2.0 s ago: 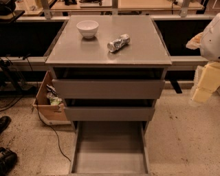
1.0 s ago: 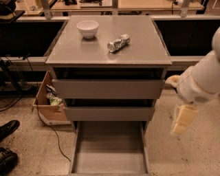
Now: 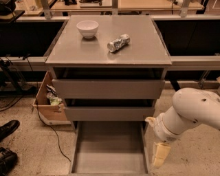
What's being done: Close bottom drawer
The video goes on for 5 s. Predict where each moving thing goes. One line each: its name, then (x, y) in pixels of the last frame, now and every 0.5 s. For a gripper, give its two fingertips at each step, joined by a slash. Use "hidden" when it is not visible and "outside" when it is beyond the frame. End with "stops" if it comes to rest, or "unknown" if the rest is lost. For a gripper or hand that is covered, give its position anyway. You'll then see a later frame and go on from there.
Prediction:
robot gripper with yellow fingers: (145, 120)/(155, 167) (145, 129)/(155, 170) (145, 138)/(154, 174) (144, 145)/(152, 175) (141, 151)/(150, 175) (139, 156)/(147, 175) (136, 158)/(143, 175) (132, 158)/(137, 175) (128, 158)/(131, 175) (121, 156)/(123, 175) (115, 157)/(117, 175)

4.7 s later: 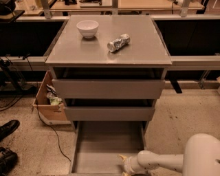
grey drawer: (110, 150) (110, 148) (109, 145) (110, 143) (110, 144) (110, 144) (110, 144) (110, 144) (110, 143) (110, 143) (110, 141)
robot gripper with yellow fingers: (118, 155)/(120, 175) (114, 158)/(115, 174) (111, 157)/(111, 167) (107, 156)/(108, 160) (109, 159)/(109, 162) (113, 163)/(113, 166) (119, 167)/(119, 170) (121, 169)/(121, 171) (120, 165)/(120, 167) (119, 161)/(119, 164) (117, 158)/(117, 161)

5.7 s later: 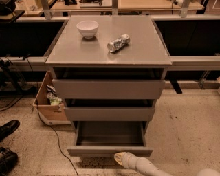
grey drawer: (110, 138) (110, 136) (110, 134) (110, 133) (110, 131) (110, 131) (110, 131) (110, 130) (110, 128) stops
robot gripper with yellow fingers: (115, 155)/(114, 157) (110, 150)/(109, 152) (106, 146)/(104, 147) (101, 142)/(100, 144) (96, 138)/(95, 140) (96, 138)/(95, 140) (95, 136)/(94, 138) (95, 134)/(94, 135) (94, 131)/(92, 133) (93, 129)/(92, 130) (95, 128)/(94, 130)

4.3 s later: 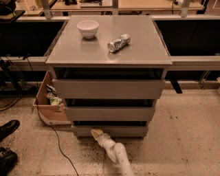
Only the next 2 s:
robot gripper with yellow fingers: (92, 129)/(91, 131) (95, 128)/(93, 130) (100, 127)/(99, 129) (108, 126)/(106, 127) (115, 124)/(114, 126)

